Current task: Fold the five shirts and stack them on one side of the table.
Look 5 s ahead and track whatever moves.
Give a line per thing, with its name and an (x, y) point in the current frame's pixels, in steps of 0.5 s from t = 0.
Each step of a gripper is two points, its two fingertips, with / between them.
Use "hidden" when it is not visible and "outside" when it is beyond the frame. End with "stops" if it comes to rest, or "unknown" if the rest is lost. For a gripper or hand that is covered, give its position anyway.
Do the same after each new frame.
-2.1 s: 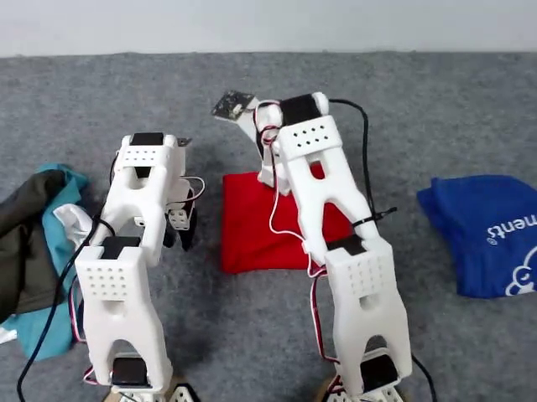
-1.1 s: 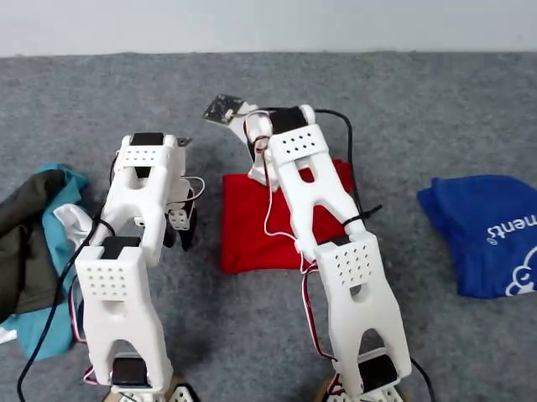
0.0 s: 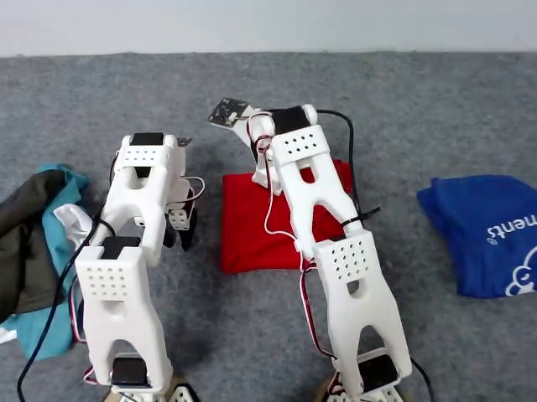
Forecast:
right gripper: (294, 195)/(305, 190) (296, 197)/(306, 193) (302, 193)/(311, 189) (302, 196)/(312, 192) (292, 191)/(305, 185) (293, 192)/(306, 186) (296, 193)/(309, 188) (303, 203)/(315, 199) (305, 205)/(316, 200) (305, 200)/(315, 195) (305, 197)/(315, 193)

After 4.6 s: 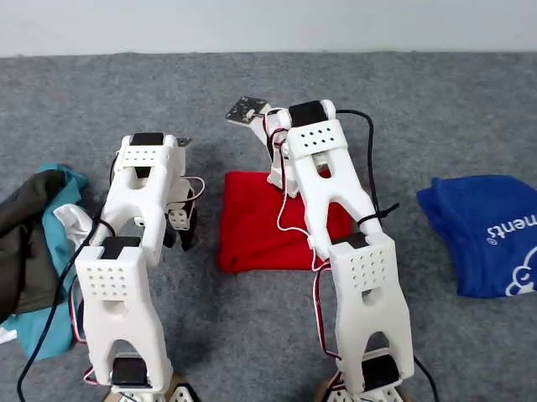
left gripper: (169, 246)/(186, 250) (169, 245)/(185, 248) (210, 217)/(225, 222) stops
right gripper: (305, 199)/(315, 194) (305, 197)/(315, 193) (305, 190)/(315, 186) (305, 190)/(315, 186) (307, 191)/(317, 187) (310, 193)/(321, 188) (317, 202)/(329, 198) (322, 219)/(336, 214) (292, 208)/(306, 201) (288, 203)/(302, 197) (295, 215)/(309, 211)

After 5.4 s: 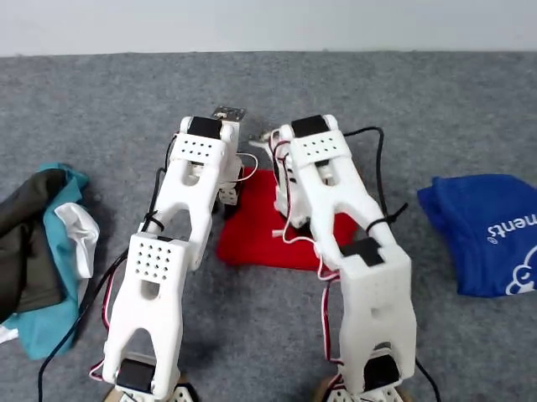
red shirt: (289, 219) (289, 219) (289, 220) (288, 222) (288, 230) (289, 231) (293, 222) (294, 224) (293, 221) (287, 217) (319, 204)
left gripper: (212, 214)/(227, 219) (212, 214)/(227, 219) (212, 214)/(227, 219) (212, 214)/(227, 219) (212, 214)/(227, 219) (212, 214)/(227, 219) (211, 208)/(227, 213) (170, 188)/(189, 191) (164, 198)/(182, 200) (162, 202)/(180, 203) (162, 202)/(180, 203)
right gripper: (304, 236)/(318, 232) (336, 266)/(352, 261) (363, 241)/(381, 234) (340, 246)/(356, 239) (350, 272)/(363, 266) (367, 244)/(381, 237) (361, 206)/(376, 200) (372, 222)/(386, 218) (342, 225)/(353, 222) (318, 220)/(327, 217) (348, 206)/(356, 204)

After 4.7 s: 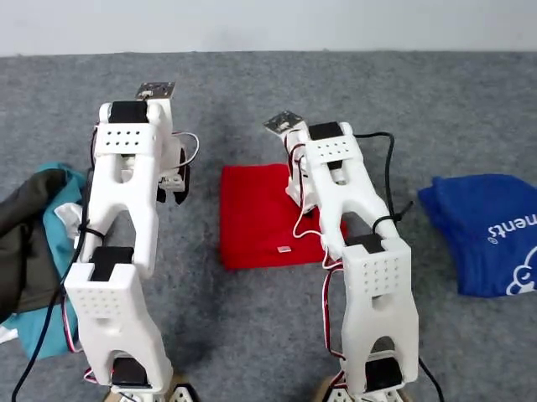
red shirt: (283, 215) (343, 196) (404, 177) (483, 184) (507, 225) (515, 248) (520, 259) stops
dark olive shirt: (18, 248) (18, 248) (18, 248) (18, 248) (18, 248) (18, 248) (18, 248) (18, 248) (18, 248) (18, 246) (20, 233)
left gripper: (162, 202)/(180, 203) (162, 202)/(180, 203) (162, 202)/(180, 203) (162, 207)/(180, 209) (163, 212)/(180, 214) (163, 213)/(180, 214) (158, 213)/(175, 214) (111, 216)/(130, 214) (25, 255)/(36, 242) outside (0, 240)/(0, 234)
right gripper: (310, 216)/(319, 213) (373, 199)/(381, 198) (435, 181)/(443, 183) (513, 187)/(519, 192) outside outside outside (446, 236)/(464, 238) (428, 259)/(448, 255) (416, 263)/(436, 257) (410, 263)/(430, 257)

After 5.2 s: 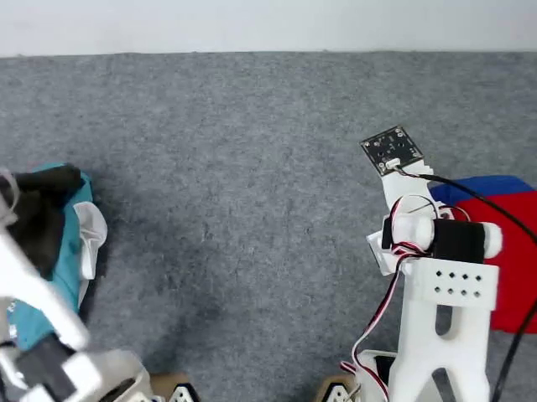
dark olive shirt: (22, 224) (125, 232) (229, 240) (243, 236) (242, 237) (239, 225) (237, 211) (251, 227) (264, 241) (270, 249) (270, 249)
left gripper: (0, 240)/(0, 234) (76, 237)/(79, 234) (151, 233)/(159, 235) (167, 214)/(175, 217) (167, 211)/(175, 214) (168, 214)/(176, 217) (169, 218)/(178, 221) (169, 218)/(178, 221) (170, 221)/(179, 224) (172, 226)/(180, 229) (173, 226)/(182, 229)
right gripper: (409, 263)/(429, 257) (418, 263)/(438, 258) (427, 264)/(447, 259) (386, 284)/(405, 277) (329, 286)/(345, 277) (321, 248)/(333, 241) (324, 201)/(333, 197) (338, 275)/(347, 271) (344, 306)/(357, 301) (339, 277)/(357, 270) (337, 257)/(353, 251)

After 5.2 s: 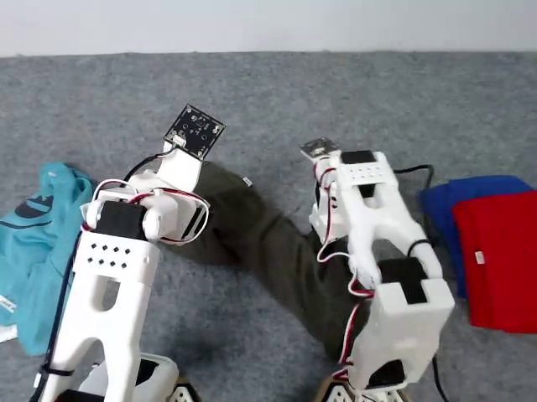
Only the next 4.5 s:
dark olive shirt: (270, 249) (273, 244) (275, 234) (275, 252) (286, 272) (297, 278) (304, 285) stops
left gripper: (174, 226)/(182, 229) (171, 226)/(186, 231) (150, 213)/(180, 213) (170, 191)/(201, 194) (213, 195)/(239, 205) (241, 204)/(266, 216) (268, 209)/(292, 222) (283, 203)/(307, 217) (293, 213)/(313, 226) (300, 226)/(309, 233)
right gripper: (336, 249)/(352, 244) (336, 226)/(347, 221) (334, 218)/(343, 213) (332, 266)/(340, 259) (353, 294)/(361, 287) (383, 301)/(392, 294) (408, 312)/(418, 307) stops

